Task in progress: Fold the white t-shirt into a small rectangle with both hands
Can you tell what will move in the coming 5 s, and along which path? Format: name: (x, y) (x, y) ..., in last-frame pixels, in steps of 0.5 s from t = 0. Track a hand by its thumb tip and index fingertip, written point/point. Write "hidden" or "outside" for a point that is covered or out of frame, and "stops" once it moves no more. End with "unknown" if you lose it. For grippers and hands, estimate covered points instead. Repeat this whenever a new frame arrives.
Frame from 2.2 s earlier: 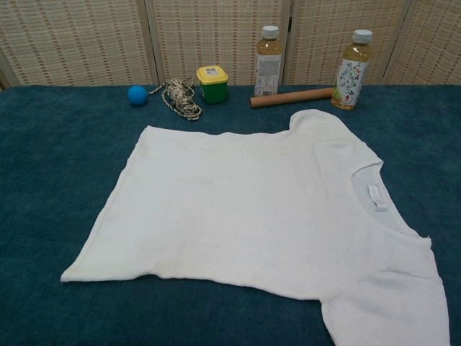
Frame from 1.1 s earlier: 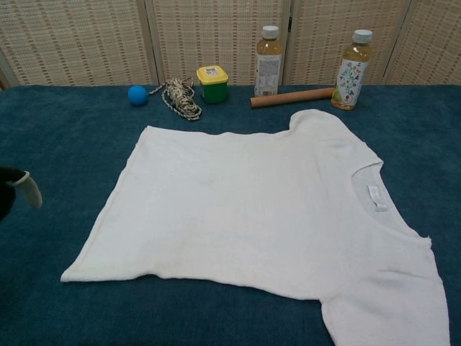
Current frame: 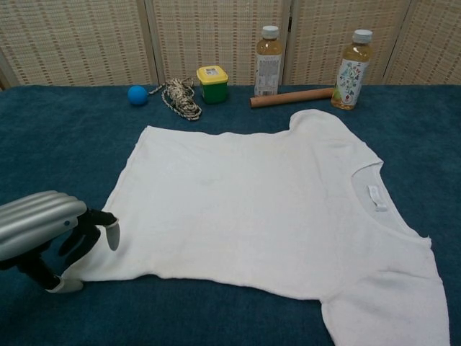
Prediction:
left robot hand: (82, 285)/(114, 249) (86, 278)/(107, 249) (88, 275)/(104, 257) (93, 269)/(105, 260) (98, 260)/(106, 260) (98, 251)/(104, 252) (97, 247)/(101, 248) (95, 247)/(99, 248) stops
right robot hand: outside outside outside outside outside outside outside (460, 300)/(460, 272) (451, 294)/(437, 268) (441, 290)/(421, 267) (430, 282)/(415, 268)

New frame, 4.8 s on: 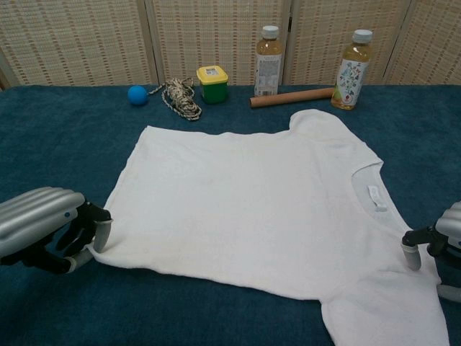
white t-shirt: (270, 217) (269, 216) (271, 212) (272, 203) (261, 213) (251, 247) (252, 243) (252, 233) (255, 227) (254, 223) (254, 221)
left robot hand: (94, 251)/(97, 252) (91, 248)/(94, 248) (77, 232)/(81, 229) (49, 213)/(53, 208) (0, 232)/(0, 222) outside outside (45, 195)/(46, 192) (78, 186)/(81, 182) (103, 177)/(107, 172) (115, 176)/(119, 172)
right robot hand: (435, 289)/(415, 270) (423, 272)/(416, 267) (432, 248)/(425, 243) (447, 223)/(439, 218) (460, 237)/(456, 232) outside outside outside (424, 190)/(419, 185) (401, 184)/(396, 180) (395, 180)/(389, 174)

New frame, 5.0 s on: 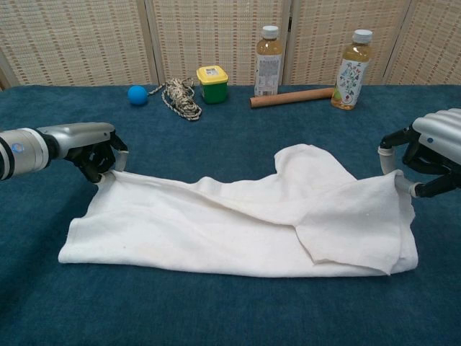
left robot hand: (115, 176)/(119, 172) (115, 174)/(119, 170) (101, 169)/(121, 132) (82, 153)/(100, 108) (64, 136)/(81, 84) (50, 129)/(68, 73) (42, 133)/(62, 76) (34, 137)/(53, 80) (25, 137)/(44, 80) (17, 137)/(37, 79) (11, 134)/(31, 76)
right robot hand: (395, 180)/(389, 174) (390, 177)/(385, 172) (378, 177)/(372, 172) (370, 181)/(361, 170) (379, 187)/(357, 147) (396, 194)/(373, 151) (401, 249)/(382, 223) (385, 249)/(372, 233) (374, 232)/(370, 225) (370, 211)/(369, 204) (355, 164)/(356, 158)

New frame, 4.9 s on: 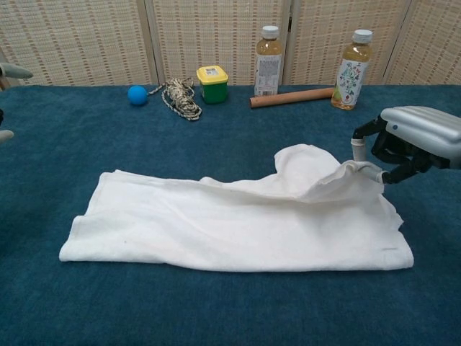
white t-shirt: (251, 218) (251, 216) (250, 216) (249, 217) (249, 217) (249, 217) (249, 217) (249, 217) (245, 221) (242, 223) (241, 223)
left robot hand: (14, 134)/(33, 76) (1, 136)/(20, 76) (0, 140)/(12, 82) (0, 143)/(10, 85) (0, 146)/(7, 89) (0, 149)/(5, 92) (0, 149)/(8, 93) (0, 150)/(9, 95) (0, 153)/(10, 98) (0, 156)/(12, 101) (0, 153)/(15, 97)
right robot hand: (359, 168)/(359, 161) (339, 149)/(341, 143) (325, 143)/(328, 136) (322, 145)/(310, 125) (316, 151)/(296, 125) (309, 161)/(297, 143) (310, 158)/(304, 145) (319, 159)/(314, 145) (342, 184)/(337, 170) (365, 209)/(342, 191) (389, 189)/(358, 169)

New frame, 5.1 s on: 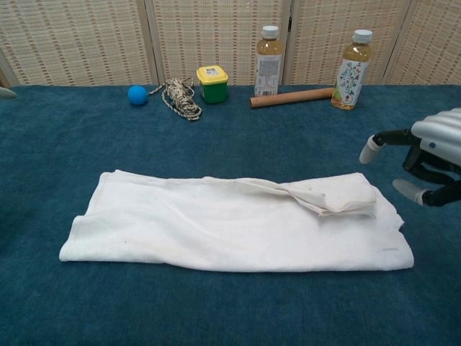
white t-shirt: (241, 223) (241, 223) (241, 223) (241, 223) (241, 223) (241, 223) (241, 223) (241, 223) (241, 223) (238, 222) (203, 217)
left robot hand: (0, 152)/(16, 96) (4, 186)/(41, 142) (56, 200)/(93, 168) (80, 207)/(117, 178) (83, 213)/(120, 188) (92, 214)/(130, 191) (95, 214)/(112, 204) (99, 208)/(115, 200) (104, 201)/(115, 197) (93, 195)/(103, 188) (50, 188)/(59, 177)
right robot hand: (394, 182)/(362, 162) (454, 123)/(429, 111) (460, 124)/(444, 110) outside outside outside outside outside outside outside outside

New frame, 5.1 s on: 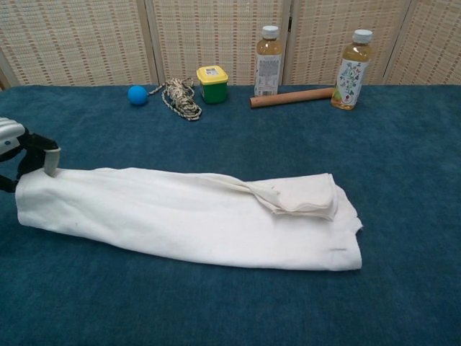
white t-shirt: (194, 216) (117, 214) (98, 212) (117, 213) (138, 213) (155, 214) (164, 216) stops
left robot hand: (40, 186)/(49, 175) outside (0, 174)/(4, 164) (47, 167)/(53, 157) (123, 162)/(132, 154) (181, 183)/(191, 174) (204, 196)/(222, 177) (207, 201)/(251, 139) (213, 175)/(246, 99) (158, 178)/(193, 104) (55, 158)/(79, 94)

